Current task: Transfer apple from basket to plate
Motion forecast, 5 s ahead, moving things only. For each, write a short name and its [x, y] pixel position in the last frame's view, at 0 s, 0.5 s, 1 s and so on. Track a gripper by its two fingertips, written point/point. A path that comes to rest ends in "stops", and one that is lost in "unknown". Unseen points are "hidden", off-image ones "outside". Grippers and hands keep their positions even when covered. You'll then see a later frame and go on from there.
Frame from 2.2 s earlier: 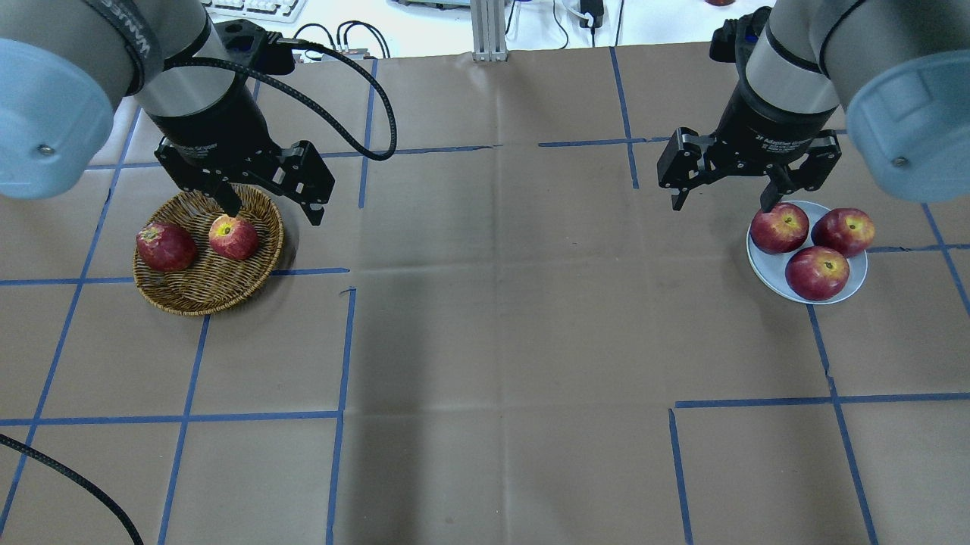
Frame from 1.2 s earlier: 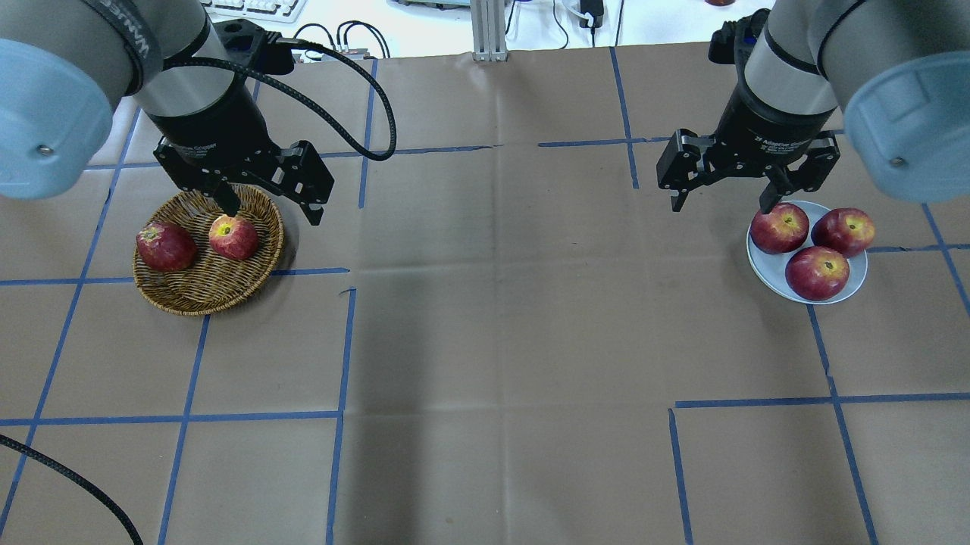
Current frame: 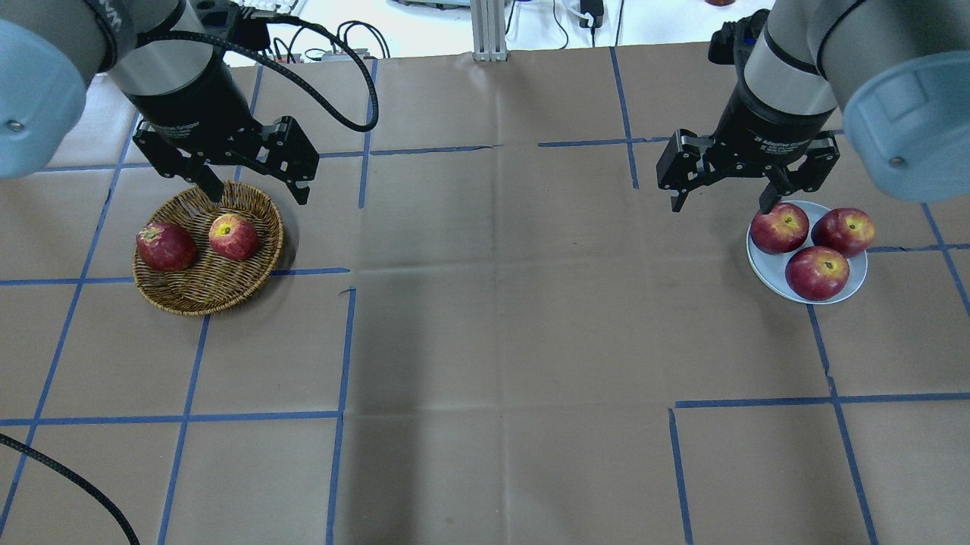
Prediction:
red-yellow apple: [232, 236] [232, 236] [232, 236] [232, 236] [232, 236] [231, 235] [230, 233] [282, 210] [413, 212] [489, 226] [498, 238]
robot's left gripper: [225, 197]/[303, 199] [205, 201]/[275, 202] [205, 200]/[259, 211] [206, 212]/[254, 224] [211, 228]/[255, 239] [218, 234]/[259, 244] [226, 231]/[252, 237] [265, 206]/[295, 208] [396, 212]/[427, 209] [477, 228]/[507, 222] [490, 244]/[518, 233]

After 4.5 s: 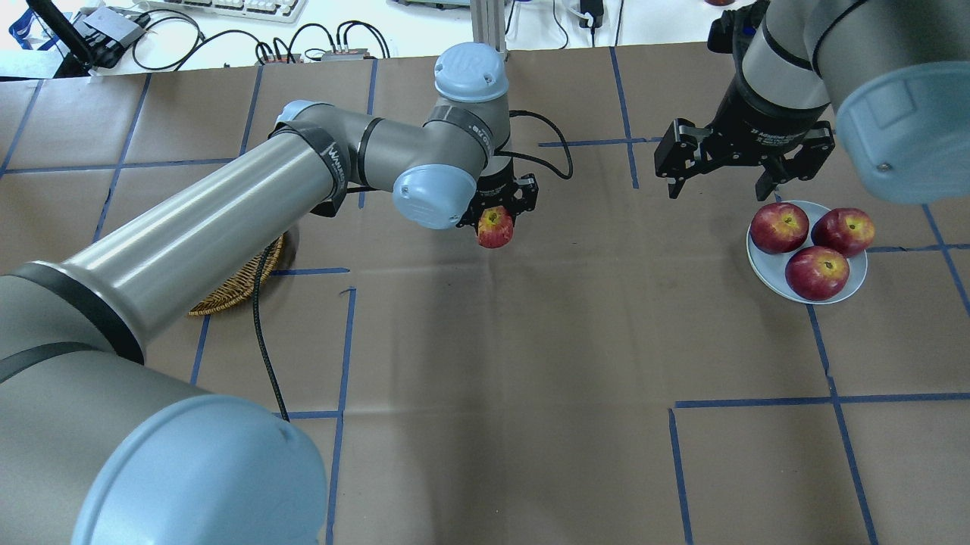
red-yellow apple: [494, 227] [499, 239] [500, 249] stops
robot's left gripper: [479, 230]/[508, 223] [490, 245]/[518, 233] [486, 256]/[513, 242] [481, 262]/[514, 246] [454, 233]/[502, 206] [370, 195]/[433, 170] [287, 193]/[362, 178] [254, 202]/[331, 201] [229, 228]/[304, 229] [216, 230]/[292, 234] [228, 231]/[303, 233]
robot's right gripper: [676, 190]/[756, 193] [676, 190]/[756, 193] [676, 190]/[756, 193] [676, 190]/[756, 193] [676, 190]/[756, 193] [673, 189]/[753, 192] [607, 177]/[680, 180] [498, 186]/[563, 192] [470, 220]/[527, 224] [476, 246]/[529, 249] [476, 254]/[528, 257]

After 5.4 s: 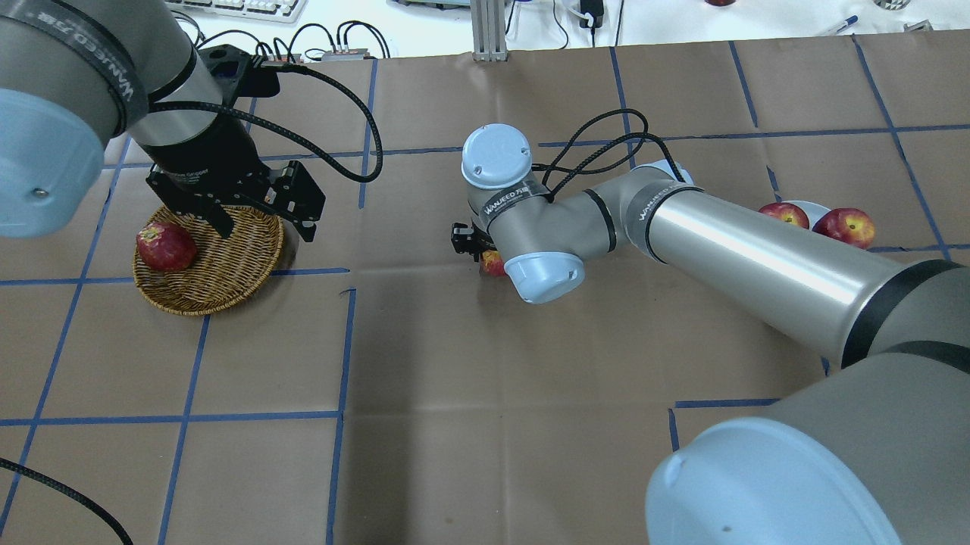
red-yellow apple: [499, 254] [519, 228] [616, 193] [786, 201] [841, 211] [840, 216] [840, 222] [836, 224] stops
robot's right gripper: [481, 253]/[525, 256] [492, 227]/[527, 229] [594, 194]/[633, 192] [752, 204]/[792, 197] [812, 215]/[849, 206] [815, 219]/[852, 210] [815, 226]/[851, 218] [813, 223]/[857, 213] [818, 201]/[876, 188] [814, 148]/[878, 135] [734, 151]/[807, 143]

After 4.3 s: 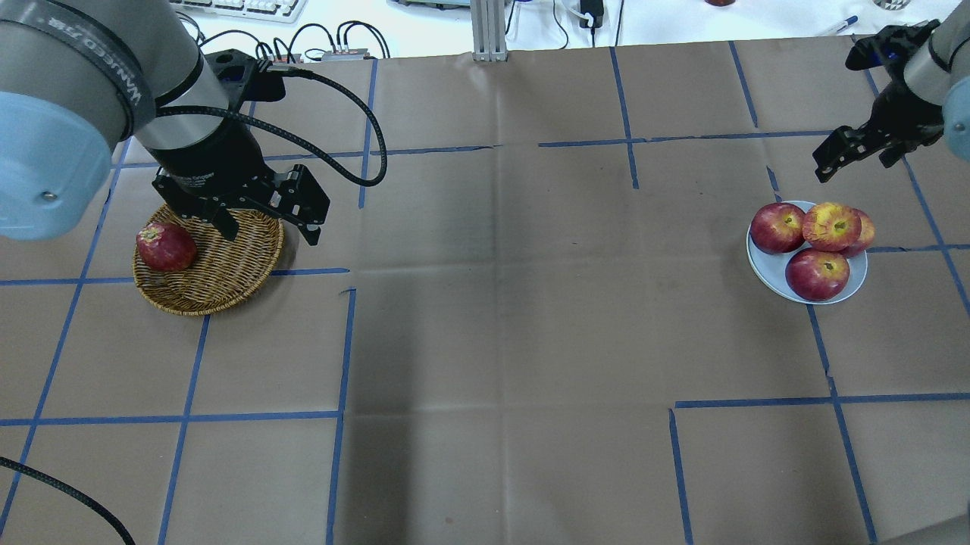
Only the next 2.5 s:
robot's right gripper: [825, 173]/[885, 159] [778, 140]/[847, 130] [704, 168]/[779, 160] [693, 188]/[773, 179] [674, 194]/[755, 184] [676, 194]/[757, 184]

